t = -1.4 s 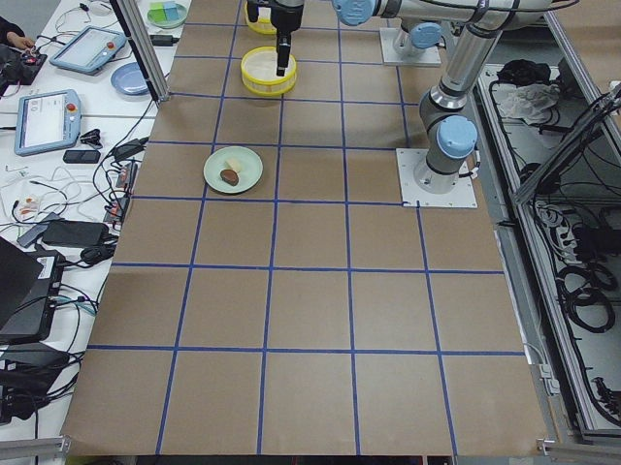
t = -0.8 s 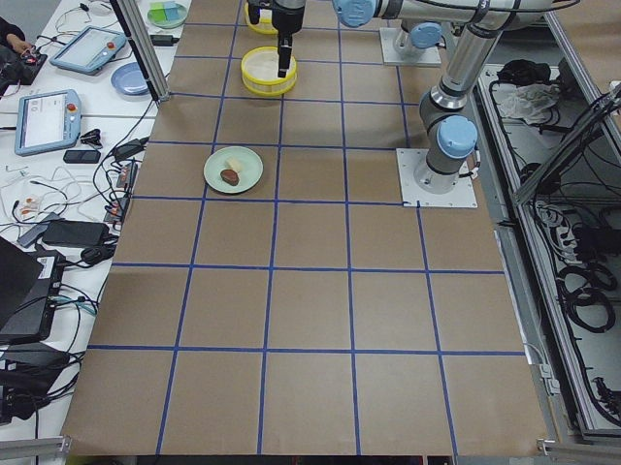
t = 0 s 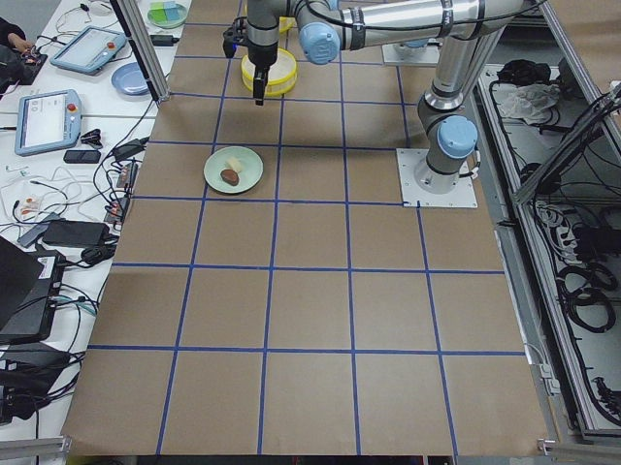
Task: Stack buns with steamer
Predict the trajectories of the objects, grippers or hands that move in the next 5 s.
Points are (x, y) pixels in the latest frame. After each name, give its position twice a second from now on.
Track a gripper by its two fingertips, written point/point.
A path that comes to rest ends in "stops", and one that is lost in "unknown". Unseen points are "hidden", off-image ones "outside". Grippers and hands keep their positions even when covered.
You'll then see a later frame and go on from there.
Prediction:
white bun: (234, 164) (234, 164) (234, 164) (234, 164) (234, 164) (232, 157) (223, 126) (236, 84) (250, 70) hidden hidden
yellow steamer tier: (269, 15) (269, 15) (269, 15) (269, 15) (269, 15) (269, 14) (268, 9) stops
robot's left gripper: (260, 105)/(264, 85) (232, 134)/(247, 118) (226, 157)/(246, 144) (225, 164)/(244, 152) (226, 168)/(242, 157) (229, 162)/(232, 159) (221, 122)/(223, 120) (236, 83)/(236, 82) (251, 68)/(250, 67) (261, 74)/(259, 66) (266, 79)/(260, 59)
robot's right gripper: outside outside outside (269, 6)/outside (271, 6)/(271, 1) (271, 5)/(271, 3) outside outside stops

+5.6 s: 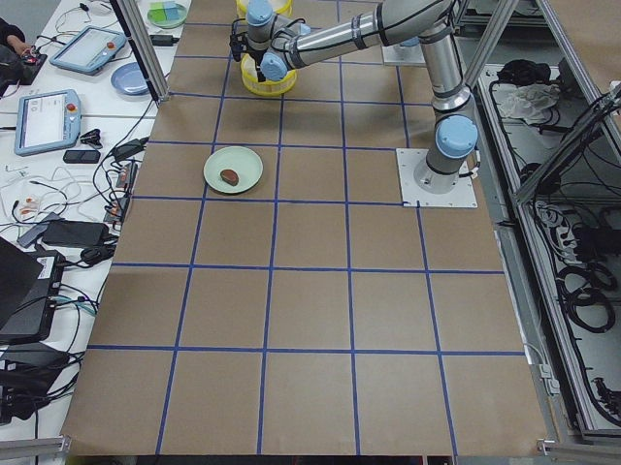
brown bun: (230, 177) (230, 177) (230, 177) (230, 177) (230, 177) (230, 177) (233, 178) (235, 147) (237, 111) (239, 74) (257, 52)
yellow steamer tier: (264, 9) (265, 28) (266, 43) (267, 49) (268, 53) (267, 54) (269, 55) stops
robot's left gripper: (261, 82)/(257, 62) (239, 113)/(242, 94) (231, 150)/(240, 132) (226, 176)/(243, 161) (227, 179)/(243, 164) (229, 184)/(243, 171) (229, 184)/(240, 174) (230, 175)/(232, 172) (225, 140)/(226, 137) (238, 83)/(238, 80) (261, 55)/(260, 53)
robot's right gripper: outside (271, 14)/(271, 13) (273, 34)/(274, 33) (272, 38)/(272, 37) (272, 41)/(272, 40) (272, 41)/(272, 40) (274, 43)/(274, 42) (272, 43)/(273, 36) (272, 14)/(275, 1) outside outside

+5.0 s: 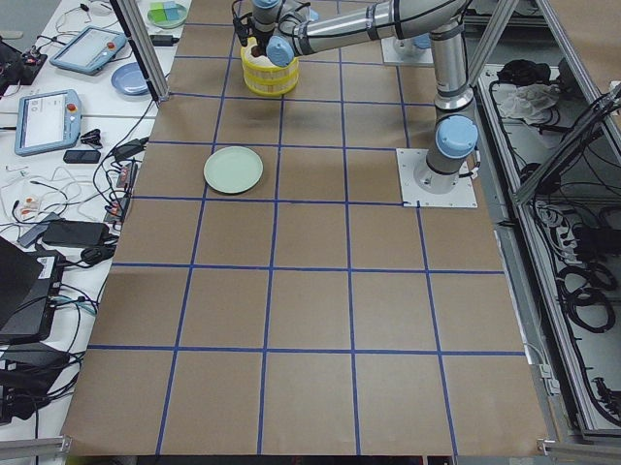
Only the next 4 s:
robot's left gripper: (262, 54)/(261, 52) (269, 57)/(264, 44) (271, 59)/(262, 37) (258, 75)/(256, 53) (251, 91)/(255, 73) (263, 88)/(266, 70) (268, 86)/(270, 67) stops

